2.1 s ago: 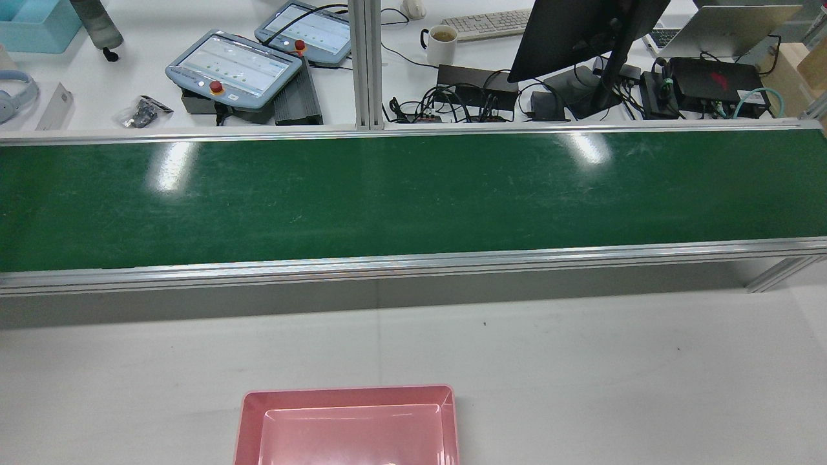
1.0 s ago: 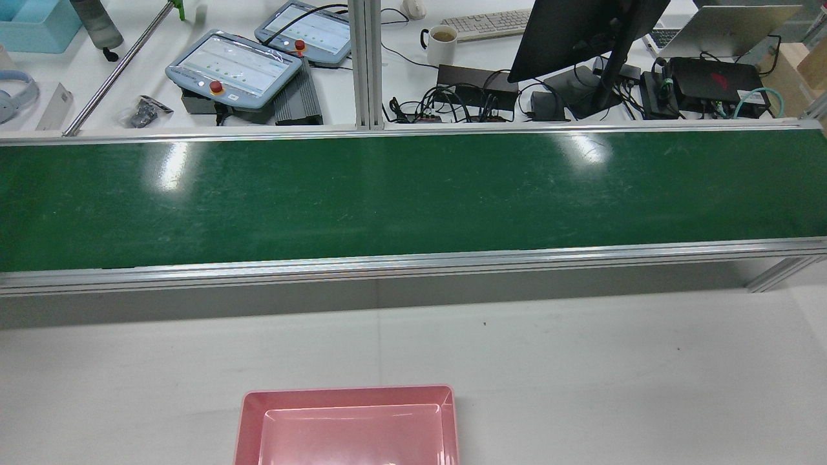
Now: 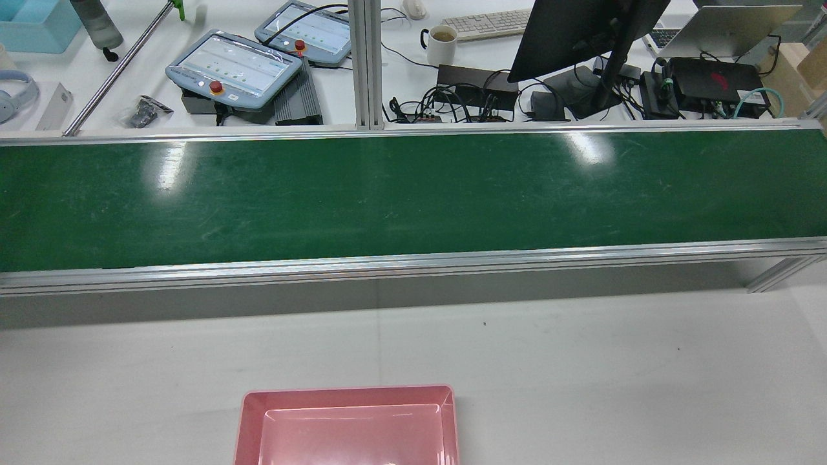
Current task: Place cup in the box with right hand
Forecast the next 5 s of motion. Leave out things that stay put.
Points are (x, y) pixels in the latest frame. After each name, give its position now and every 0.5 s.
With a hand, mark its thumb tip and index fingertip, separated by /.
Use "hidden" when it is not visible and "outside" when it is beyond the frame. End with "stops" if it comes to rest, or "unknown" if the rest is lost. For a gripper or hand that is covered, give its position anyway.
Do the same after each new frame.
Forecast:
light blue plastic cup: hidden hidden hidden hidden (2, 175) (9, 168) (29, 164) (48, 161) (70, 159) (94, 158) (118, 158)

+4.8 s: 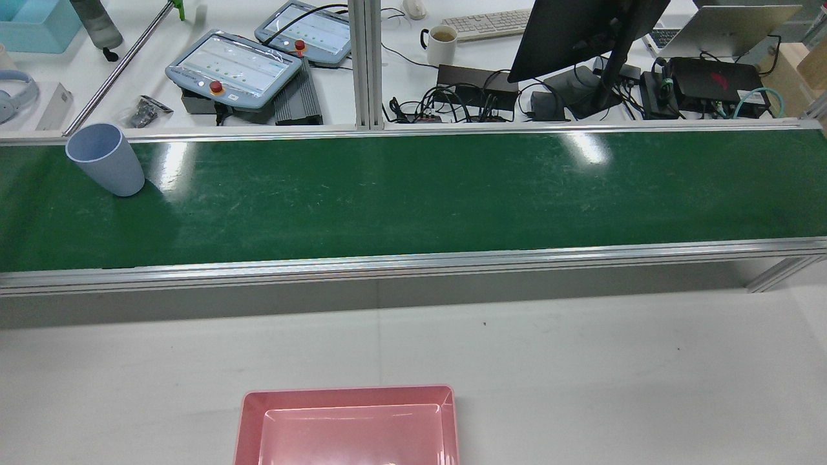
light blue plastic cup: (106, 158) (131, 158) (155, 157) (179, 156) (203, 155) (227, 154) (250, 154) (273, 153) (297, 152) (320, 151) (342, 151)
robot hand: outside outside outside outside (652, 113)/(646, 75) (635, 105)/(626, 66) (598, 97)/(588, 57) (539, 100)/(534, 60) (511, 124)/(505, 84) (504, 136)/(500, 96) (495, 146)/(491, 107)

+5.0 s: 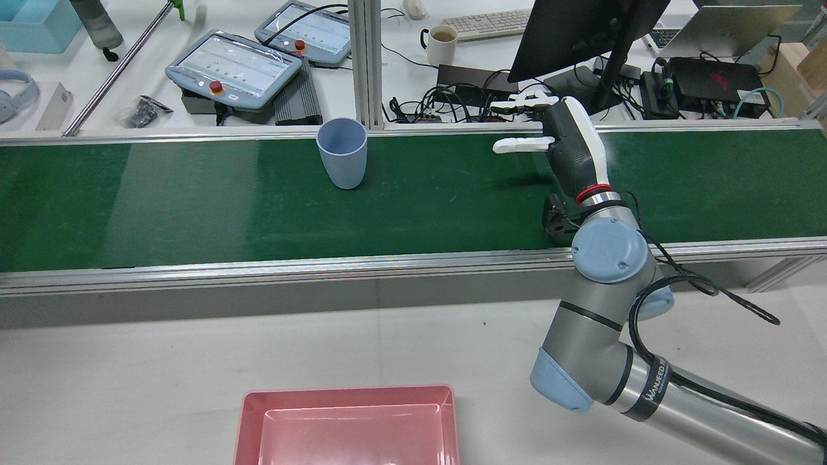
light blue plastic cup: (342, 151) (365, 150) (387, 150) (409, 149) (429, 149) (451, 149) (472, 147) (486, 146) (500, 144) (512, 142) (524, 141)
robot hand: (495, 146)/(491, 107) (492, 149)/(489, 109) (490, 152)/(487, 110) (488, 152)/(485, 111) (486, 155)/(484, 114) (487, 165)/(482, 125) (488, 168)/(484, 128) (488, 165)/(489, 127) (487, 162)/(493, 126) (493, 169)/(498, 121) (502, 179)/(501, 115)

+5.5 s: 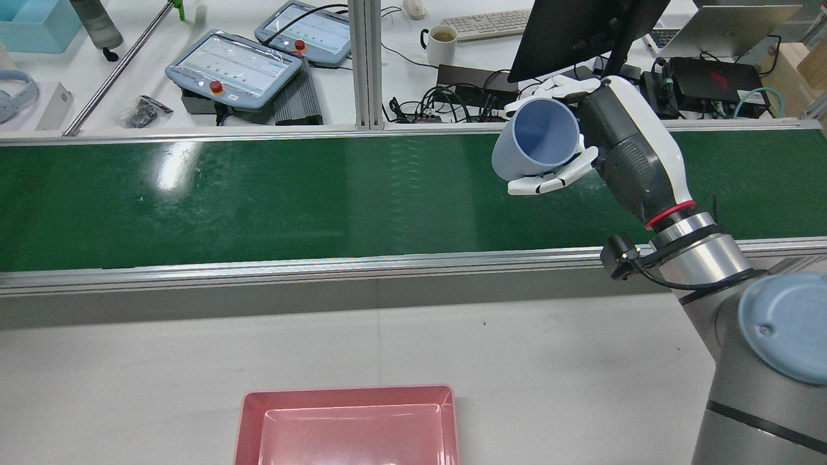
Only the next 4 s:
light blue plastic cup: (535, 139) (461, 245) (412, 361) (403, 394) (386, 408) hidden hidden hidden hidden
robot hand: (510, 189)/(505, 110) (450, 298)/(423, 222) (413, 411)/(375, 340) (406, 443)/(372, 372) (392, 464)/(375, 376) (414, 448)/(382, 361) (478, 391)/(430, 298) (612, 239)/(565, 166) outside

